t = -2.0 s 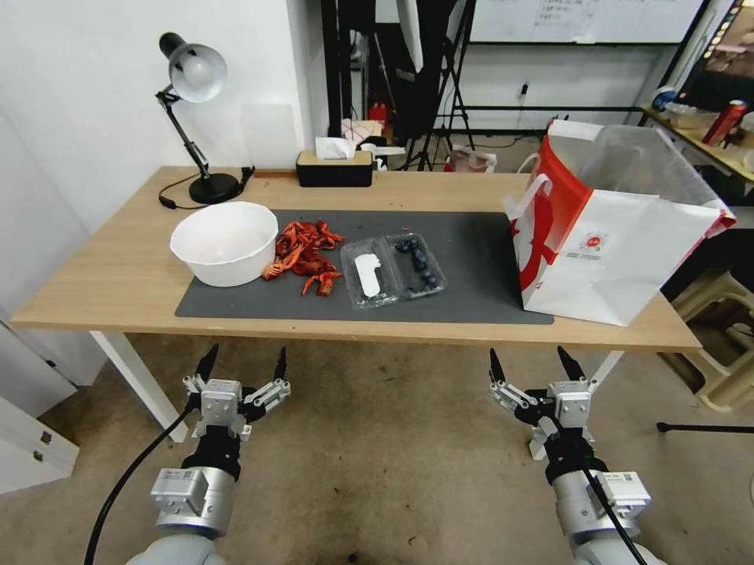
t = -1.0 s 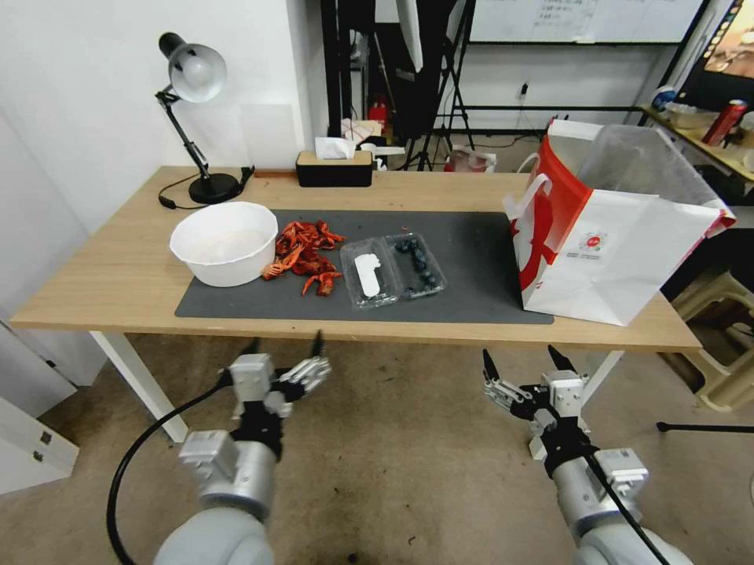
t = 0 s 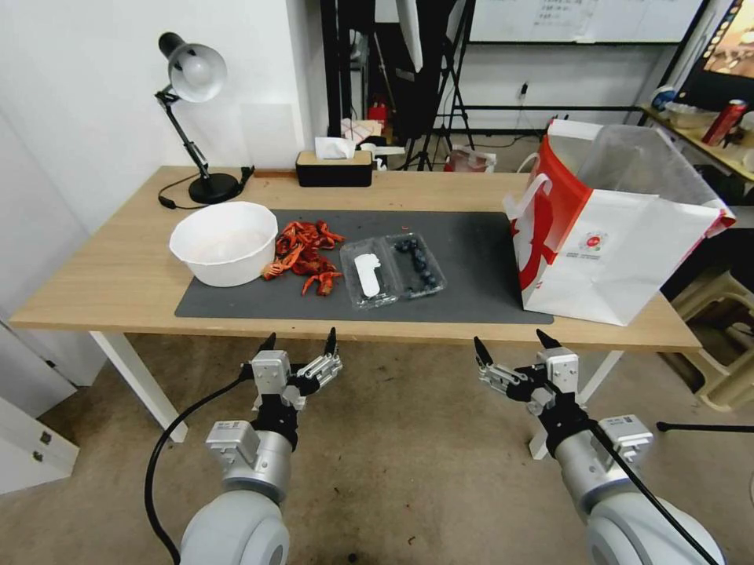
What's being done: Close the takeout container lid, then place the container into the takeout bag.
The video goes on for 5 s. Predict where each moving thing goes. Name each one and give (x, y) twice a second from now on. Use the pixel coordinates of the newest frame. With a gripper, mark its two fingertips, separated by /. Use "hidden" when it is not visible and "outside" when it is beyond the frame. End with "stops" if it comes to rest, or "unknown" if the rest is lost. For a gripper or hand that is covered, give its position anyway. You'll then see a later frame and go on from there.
robot's left gripper: (278, 335)/(334, 331) (274, 338)/(330, 332) (267, 341)/(323, 335) stops
robot's right gripper: (535, 329)/(476, 336) (514, 291)/(464, 296) (495, 261)/(448, 266) (481, 247)/(434, 253) (469, 256)/(424, 264) (464, 260)/(421, 269) (463, 261)/(420, 270) (462, 263)/(420, 271) (468, 270)/(425, 276) (479, 272)/(435, 278) (484, 278)/(439, 283)

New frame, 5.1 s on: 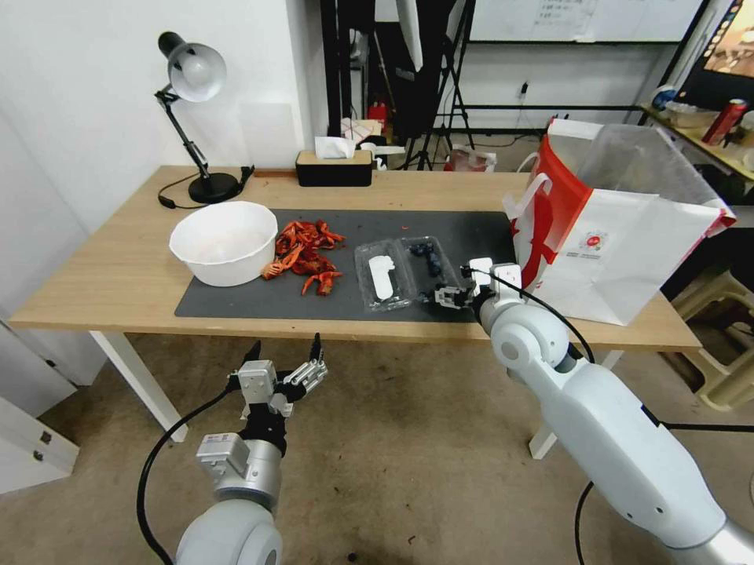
robot's left gripper: (263, 343)/(318, 335) (262, 343)/(317, 335) (269, 340)/(324, 334) (277, 336)/(332, 332) (281, 338)/(337, 335) (284, 342)/(339, 338) (313, 313)/(352, 299) (381, 307)/(405, 275) (402, 306)/(430, 274) (402, 313)/(430, 281) (398, 311)/(424, 277)
robot's right gripper: (484, 281)/(439, 285) (481, 288)/(435, 291) (494, 267)/(447, 269) (535, 268)/(482, 274) (548, 340)/(492, 346) (545, 342)/(490, 348) (533, 338)/(480, 345) (537, 345)/(482, 352) (543, 347)/(487, 353) stops

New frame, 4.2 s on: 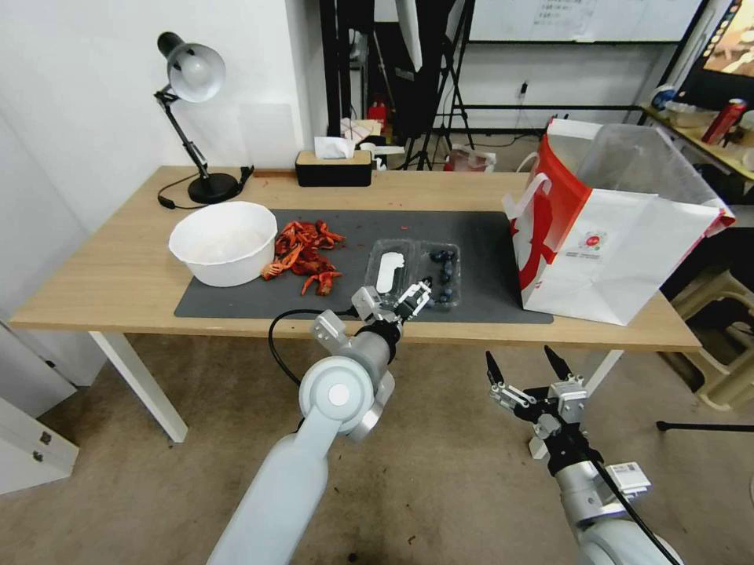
clear plastic clamshell container of blueberries: (412, 274) (412, 273) (412, 273) (413, 270) (417, 265) (424, 264) (429, 264) (431, 263) (434, 262) stops
robot's left gripper: (403, 312)/(432, 280) (400, 313)/(428, 280) (398, 308)/(423, 273) (400, 301)/(422, 264) (400, 288)/(418, 252) (404, 285)/(423, 251) (408, 273)/(428, 245) (411, 268)/(430, 245) (416, 262)/(433, 243) (417, 257)/(434, 238) (429, 249)/(440, 234)
robot's right gripper: (543, 347)/(488, 353) (542, 349)/(487, 355) (541, 352)/(486, 359) (540, 355)/(485, 362) (536, 358)/(481, 365) (535, 359)/(479, 366) (533, 363)/(478, 370) (531, 364)/(475, 372) (530, 366)/(475, 373) stops

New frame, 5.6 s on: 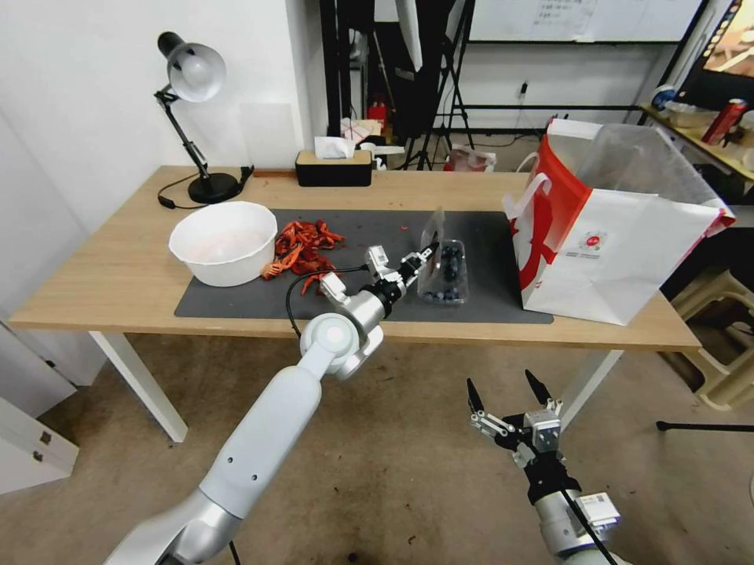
robot's left gripper: (440, 246)/(440, 245) (453, 256)/(453, 256) (457, 268)/(457, 268) (453, 282)/(453, 282) (446, 283)/(446, 283) (445, 283)/(445, 283) (443, 283)/(444, 283) stops
robot's right gripper: (524, 371)/(469, 381) (525, 370)/(470, 380) (525, 369)/(470, 379) (527, 361)/(471, 371) (544, 312)/(494, 310) (526, 294)/(493, 269) (499, 289)/(470, 261) (490, 287)/(460, 260) (481, 279)/(450, 253) (473, 273)/(440, 249) (487, 276)/(450, 256)

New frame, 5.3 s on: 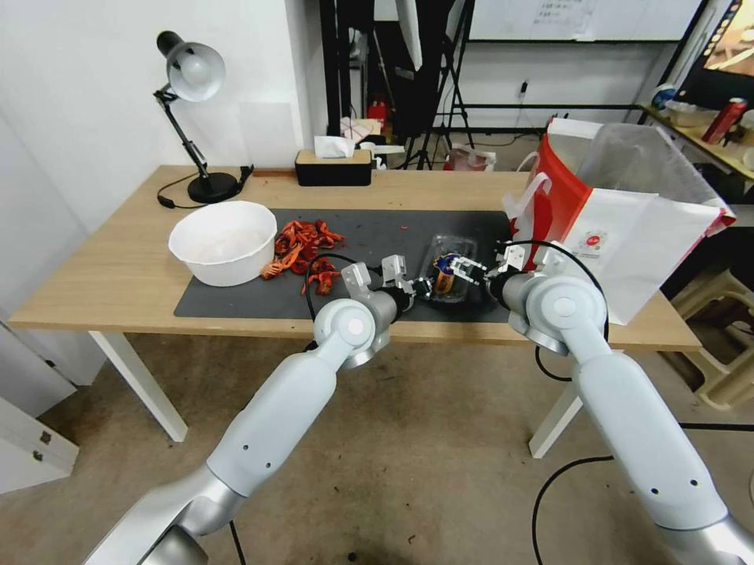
clear plastic clamshell container of blueberries: (448, 270) (448, 270) (447, 270) (446, 270) (447, 269) (447, 262) (439, 246) (435, 191) (494, 104) (563, 78) (606, 88)
robot's left gripper: (438, 279)/(438, 279) (437, 278)/(437, 278) (437, 279)/(437, 279) (436, 279)/(436, 279) (434, 277)/(434, 277) (417, 270)/(417, 270) (366, 270)/(368, 269) (323, 303)/(345, 293) (300, 326)/(337, 308) (267, 345)/(312, 335) (249, 351)/(301, 355)
robot's right gripper: (488, 281)/(450, 262) (481, 285)/(443, 265) (473, 286)/(435, 267) (462, 283)/(436, 269) (451, 277)/(445, 274) (453, 272)/(449, 270) (447, 251)/(443, 249) (432, 216)/(428, 213) (489, 96)/(485, 93) (583, 86)/(579, 83) (606, 103)/(602, 100)

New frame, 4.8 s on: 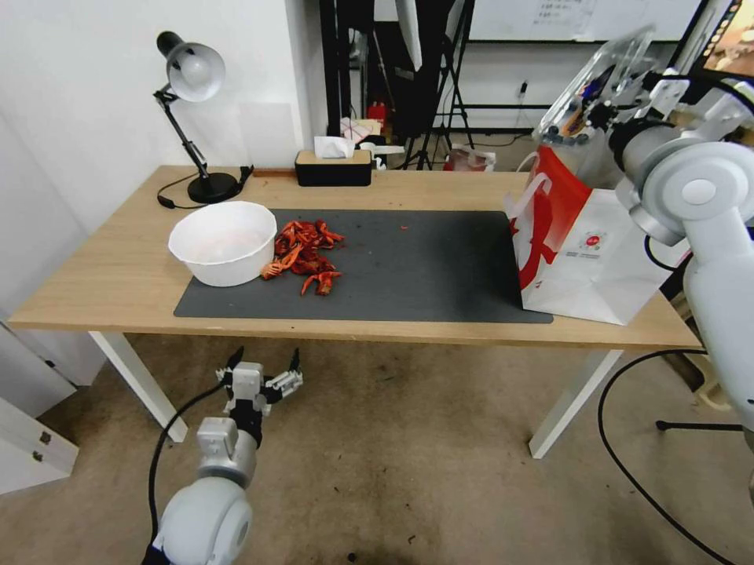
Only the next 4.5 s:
clear plastic clamshell container of blueberries: (593, 89) (627, 90) (648, 116) (623, 165) hidden hidden hidden hidden hidden hidden
robot's left gripper: (246, 349)/(298, 351) (254, 351)/(306, 356) (262, 354)/(313, 358) (263, 354)/(314, 358) (260, 356)/(311, 359) (256, 360)/(309, 362) stops
robot's right gripper: (593, 103)/(589, 100) (638, 104)/(632, 102) (656, 131)/(644, 129) (670, 150)/(624, 139) (652, 101)/(590, 87) (558, 179)/(503, 192) (561, 303)/(506, 314) (550, 342)/(496, 346) (547, 344)/(494, 347) unknown

